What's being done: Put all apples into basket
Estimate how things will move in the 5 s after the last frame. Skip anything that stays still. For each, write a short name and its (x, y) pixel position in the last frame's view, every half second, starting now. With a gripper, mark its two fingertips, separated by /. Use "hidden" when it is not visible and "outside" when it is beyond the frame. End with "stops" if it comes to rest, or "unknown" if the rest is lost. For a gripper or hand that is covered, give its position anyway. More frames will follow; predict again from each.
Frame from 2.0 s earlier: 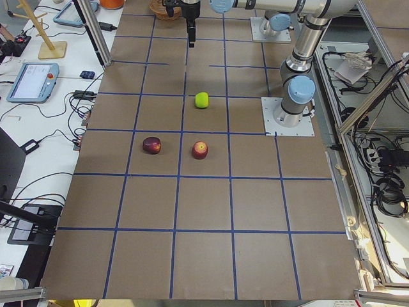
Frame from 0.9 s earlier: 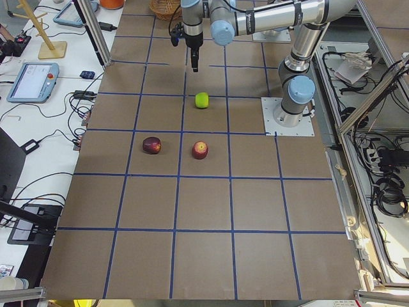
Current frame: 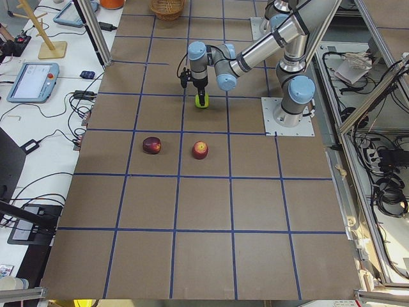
green apple: (202, 100) (201, 100) (195, 85) (188, 67) (185, 60) (185, 61) (185, 61) (185, 61) (183, 57) (180, 51) (178, 45)
robot's left gripper: (203, 105)/(202, 93) (200, 106)/(200, 95) (196, 89)/(193, 79) (189, 67)/(185, 57) (186, 64)/(182, 54) (181, 63)/(177, 52) (170, 75)/(171, 63) (171, 102)/(175, 89) (186, 137)/(190, 121) (195, 152)/(199, 137) (199, 156)/(202, 140)
robot's right gripper: outside outside outside outside outside (199, 3)/outside (195, 20)/(194, 11) (190, 46)/(187, 37) (187, 57)/(184, 49) (188, 65)/(184, 57) (186, 64)/(183, 57)

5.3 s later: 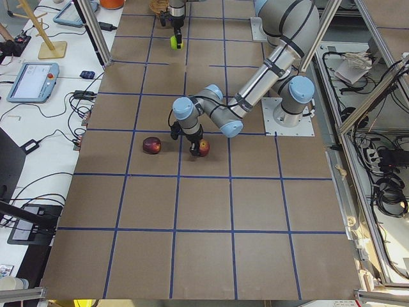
red-yellow apple: (201, 148) (193, 120) (184, 92) (184, 77) (187, 67) (188, 61) (188, 61) (188, 61) (188, 61) (188, 61) (186, 57)
robot's left gripper: (199, 155)/(202, 141) (190, 138)/(191, 125) (181, 101)/(180, 91) (185, 72)/(181, 63) (191, 66)/(186, 57) (177, 67)/(172, 55) (161, 97)/(161, 83) (149, 135)/(156, 121) (152, 151)/(158, 136) (151, 154)/(157, 140) (152, 150)/(156, 138)
robot's right gripper: (180, 50)/(178, 43) (171, 12)/(172, 4) outside outside outside outside (168, 2)/outside (175, 29)/(173, 21) (181, 50)/(180, 43) (187, 61)/(186, 53) (192, 66)/(191, 58)

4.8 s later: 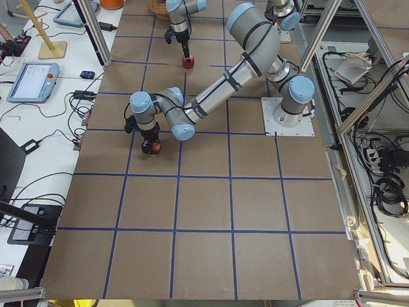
red-yellow apple: (188, 61) (182, 49) (176, 37) (173, 19) (171, 1) hidden hidden hidden hidden hidden hidden
dark red apple: (151, 145) (162, 126) (173, 106) (181, 84) (189, 61) stops
robot's left gripper: (151, 152)/(157, 139) (156, 141)/(160, 130) (172, 116)/(174, 105) (183, 84)/(181, 75) (191, 66)/(189, 57) (188, 64)/(185, 53) (189, 50)/(187, 38) (199, 42)/(198, 29) stops
robot's right gripper: (191, 65)/(190, 57) (190, 67)/(189, 59) (180, 51)/(180, 45) (169, 18)/(171, 11) (172, 4)/outside (171, 5)/outside (170, 3)/outside (174, 17)/(172, 9) (186, 51)/(183, 43) (191, 65)/(188, 58) (190, 65)/(188, 56)

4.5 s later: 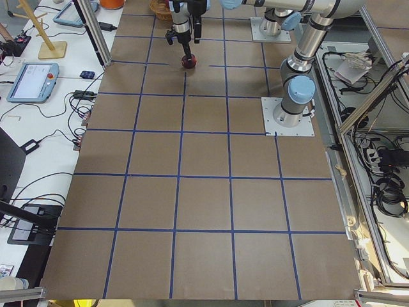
dark red apple: (189, 61) (189, 61) (187, 59) (183, 49) (178, 40) (174, 19) (170, 3) (167, 4) (165, 5) stops
robot's right gripper: (191, 65)/(189, 58) (190, 64)/(188, 56) (190, 64)/(188, 56) (189, 65)/(187, 56) (180, 52)/(180, 44) (168, 19)/(170, 11) outside (167, 1)/outside (167, 5)/outside (170, 1)/outside outside

